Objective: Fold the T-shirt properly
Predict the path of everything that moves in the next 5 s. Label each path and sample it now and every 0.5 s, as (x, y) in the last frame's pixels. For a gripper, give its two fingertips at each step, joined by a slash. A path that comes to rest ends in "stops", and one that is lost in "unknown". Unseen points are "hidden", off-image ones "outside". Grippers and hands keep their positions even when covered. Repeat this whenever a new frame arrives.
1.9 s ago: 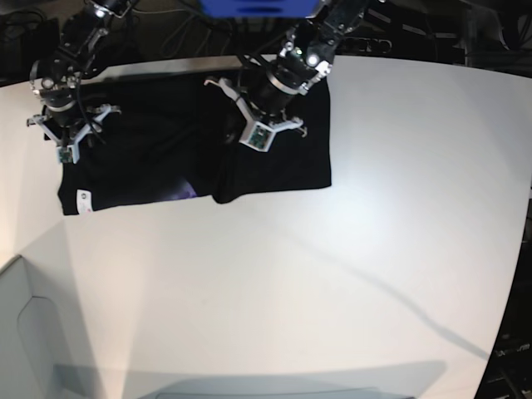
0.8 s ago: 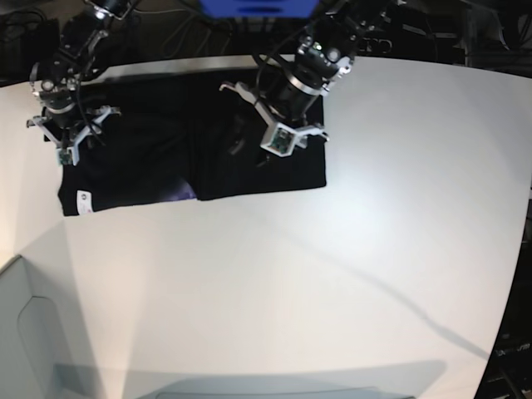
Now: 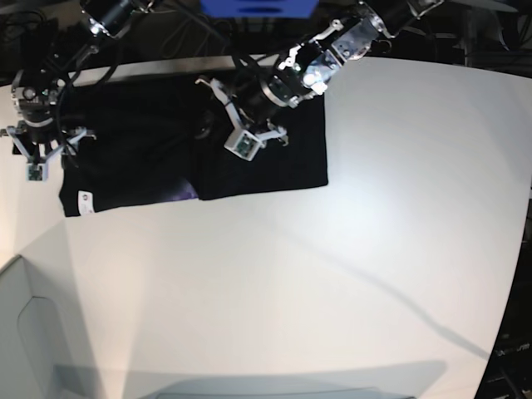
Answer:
black T-shirt with sun print: (194, 138) (194, 139) (200, 140) (201, 142) (197, 144) (218, 145) (244, 145) (262, 146) (263, 144) stops
robot's left gripper: (218, 148)/(200, 136) (339, 187)/(318, 182) (359, 151)/(340, 150) (351, 174)/(333, 175) (352, 191)/(333, 192) (351, 186)/(333, 187) (351, 185)/(333, 186) (358, 174)/(339, 175) (431, 144)/(413, 149) (466, 141)/(449, 149) (467, 142)/(450, 149)
robot's right gripper: (67, 164)/(43, 163) (83, 162)/(56, 161) (93, 163)/(67, 161) (94, 164)/(90, 164) (79, 180)/(74, 180) (132, 174)/(128, 175) (269, 170)/(264, 174) (315, 145)/(312, 149) (309, 144)/(306, 148) (343, 114)/(330, 135) (279, 163)/(261, 185)

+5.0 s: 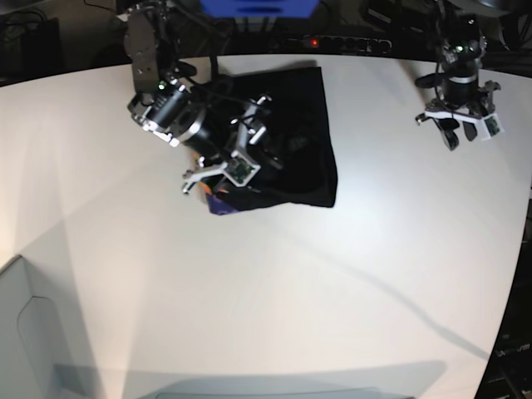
robot's left gripper: (467, 142)/(450, 149) (475, 142)/(458, 149) (483, 139)/(467, 147) (482, 139)/(466, 147) (482, 139)/(466, 147) (482, 139)/(466, 148) (485, 141)/(466, 151) (503, 139)/(482, 151) (508, 144)/(487, 156) (507, 144)/(486, 156) (421, 143)/(398, 152)
robot's right gripper: (279, 163)/(261, 185) (300, 95)/(290, 119) (288, 139)/(275, 164) (276, 155)/(264, 177) (274, 154)/(272, 156) (312, 90)/(311, 93) (316, 72)/(309, 102) (288, 106)/(279, 136) (276, 136)/(265, 166) (289, 115)/(278, 143) (276, 151)/(263, 178)

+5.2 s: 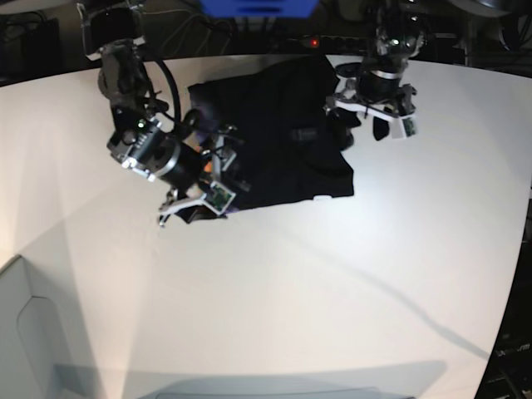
black T-shirt with sun print: (268, 139) (268, 139) (261, 152) (226, 160) (195, 163) (187, 163) (194, 171) stops
robot's left gripper: (377, 140)/(346, 147) (336, 132)/(308, 141) (311, 149)/(305, 150) (247, 195)/(243, 190) (182, 199)/(182, 192) (188, 217)/(186, 199) (182, 261)/(178, 242) (395, 269)/(379, 258) (452, 221)/(436, 215) (457, 173)/(441, 168) (456, 104)/(440, 101)
robot's right gripper: (245, 186)/(227, 211) (211, 208)/(190, 230) (142, 230)/(117, 245) (67, 222)/(41, 227) (43, 183)/(18, 184) (50, 178)/(25, 179) (97, 196)/(76, 200) (213, 164)/(211, 165) (233, 136)/(232, 137) (179, 150)/(177, 151) (136, 142)/(134, 142)

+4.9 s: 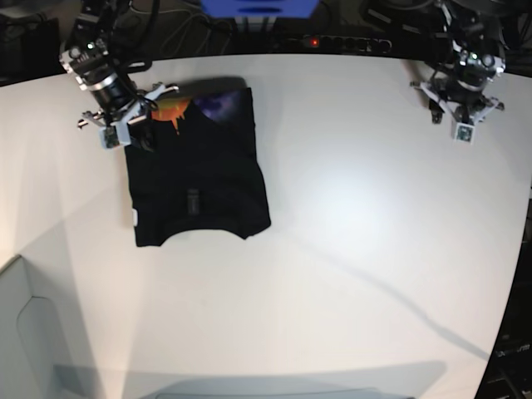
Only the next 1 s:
robot's left gripper: (453, 122)/(437, 118) (446, 46)/(446, 46) (376, 10)/(376, 10)
robot's right gripper: (152, 148)/(151, 149) (76, 68)/(74, 68) (128, 9)/(126, 9)

